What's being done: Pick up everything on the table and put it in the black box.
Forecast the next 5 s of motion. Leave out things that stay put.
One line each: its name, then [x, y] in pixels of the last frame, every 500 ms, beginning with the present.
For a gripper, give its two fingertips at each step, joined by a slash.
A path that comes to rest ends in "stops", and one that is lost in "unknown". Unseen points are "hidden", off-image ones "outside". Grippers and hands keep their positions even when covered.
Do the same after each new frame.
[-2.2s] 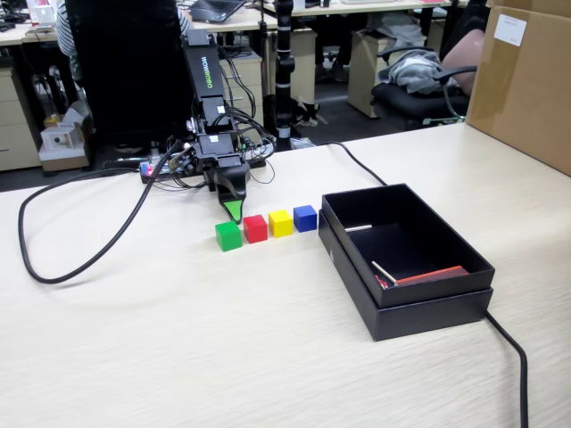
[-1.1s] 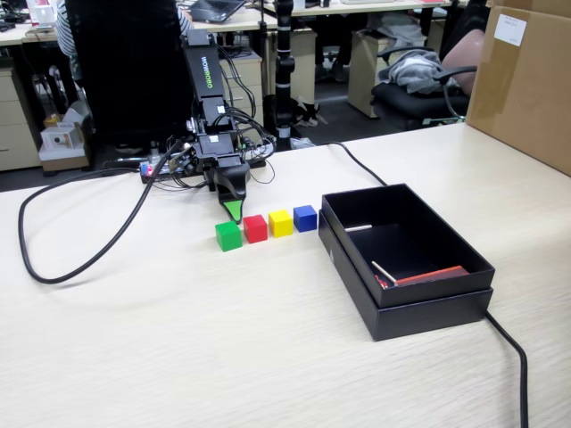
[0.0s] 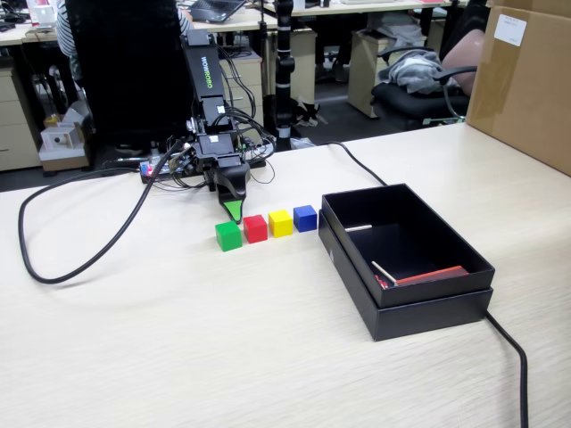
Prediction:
green cube: [228, 236] [228, 236] [228, 236] [228, 236] [228, 236] [228, 236] [228, 236] [228, 236] [228, 236] [228, 236] [237, 220]
black robot gripper: [238, 223]/[241, 200] [238, 223]/[241, 200] [238, 223]/[241, 200] [238, 223]/[241, 200] [238, 223]/[241, 200] [238, 223]/[241, 200] [238, 223]/[242, 200] [236, 219]/[240, 200] [224, 215]/[232, 216] [223, 232]/[228, 243] [235, 223]/[242, 236]

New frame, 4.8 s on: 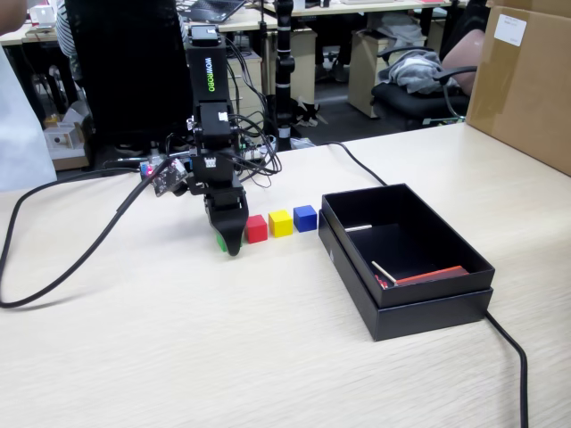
green cube: [228, 236] [249, 195] [353, 186] [388, 242] stops
red cube: [255, 228] [255, 228] [255, 228] [255, 228] [255, 228] [255, 228] [261, 216] [267, 204] [319, 187] [356, 232] [371, 251]
black robot gripper: [228, 238]/[234, 254] [245, 200]/[253, 209] [343, 194]/[369, 185] [375, 237]/[404, 223] [282, 181]/[309, 177] [248, 204]/[266, 218] [255, 203]/[270, 216] [262, 202]/[274, 214] [311, 194]/[331, 198] [348, 233]/[370, 243] [341, 219]/[370, 223]

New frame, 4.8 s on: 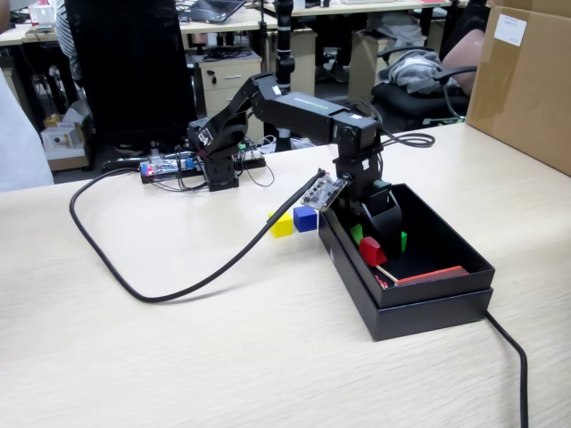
yellow cube: [281, 223] [281, 223] [281, 223] [311, 207] [341, 192] [370, 177] [390, 215] [395, 224] stops
black robot gripper: [362, 248]/[393, 258] [310, 175]/[335, 170] [264, 191]/[280, 206] [296, 189]/[314, 199] [328, 187]/[349, 193] [360, 185]/[383, 186] [378, 217]/[403, 224] [354, 190]/[386, 189] [293, 179]/[315, 188] [284, 190]/[300, 202] [290, 204]/[302, 217]

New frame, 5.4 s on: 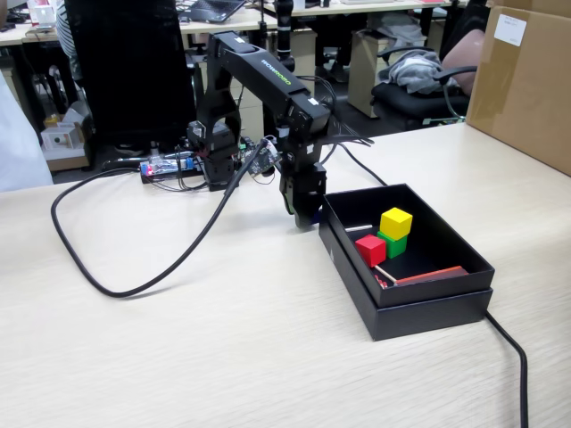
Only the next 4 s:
blue cube: [308, 214] [322, 204] [364, 208] [376, 229] [377, 230] stops
black robot gripper: [294, 215]/[304, 228] [307, 210]/[318, 220] [346, 215]/[363, 223] [358, 236]/[374, 246] [315, 223]/[327, 224] [273, 209]/[281, 203] [245, 204]/[251, 191] [240, 214]/[244, 195] [235, 223]/[237, 198]

